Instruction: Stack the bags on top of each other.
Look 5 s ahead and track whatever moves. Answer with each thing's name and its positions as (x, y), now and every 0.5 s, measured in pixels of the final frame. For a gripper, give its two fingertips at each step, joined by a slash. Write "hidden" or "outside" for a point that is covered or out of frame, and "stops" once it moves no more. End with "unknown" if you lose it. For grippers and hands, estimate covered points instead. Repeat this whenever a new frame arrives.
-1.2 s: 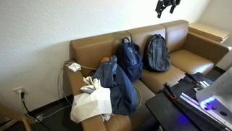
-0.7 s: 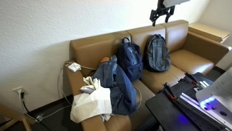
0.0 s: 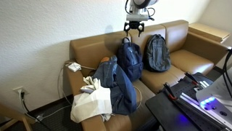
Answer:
navy blue backpack: (130, 61) (130, 61) (130, 61) (130, 61) (130, 61) (133, 60) (137, 58) (141, 56) (147, 52) (152, 46) (162, 42)
dark gray backpack: (157, 54) (157, 54) (157, 54) (157, 54) (157, 54) (157, 54) (157, 54) (158, 54) (162, 56) (164, 57) (164, 58)
gripper: (138, 36)/(128, 36) (134, 38)/(124, 35) (129, 40)/(122, 35) (127, 40)/(123, 37) (125, 40)/(124, 39) (131, 36)/(131, 35) (139, 33)/(139, 32) (146, 30)/(146, 29) (154, 23)/(153, 22) (159, 15)/(159, 14) (179, 7)/(178, 6)

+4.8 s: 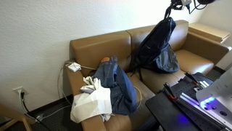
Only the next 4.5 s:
navy blue backpack: (156, 43) (171, 41) (182, 41) (170, 51) (166, 51) (160, 51) (157, 51) stops
dark gray backpack: (164, 58) (165, 59) (167, 60) (169, 63) stops
gripper: (169, 9)/(169, 8) (192, 3)/(191, 3) (191, 9)/(191, 9) (179, 30)/(179, 29) (175, 29)/(175, 29) (159, 28)/(159, 28) (151, 35)/(151, 34) (156, 29)/(156, 28) (156, 26)/(156, 23) (154, 27)/(151, 20)

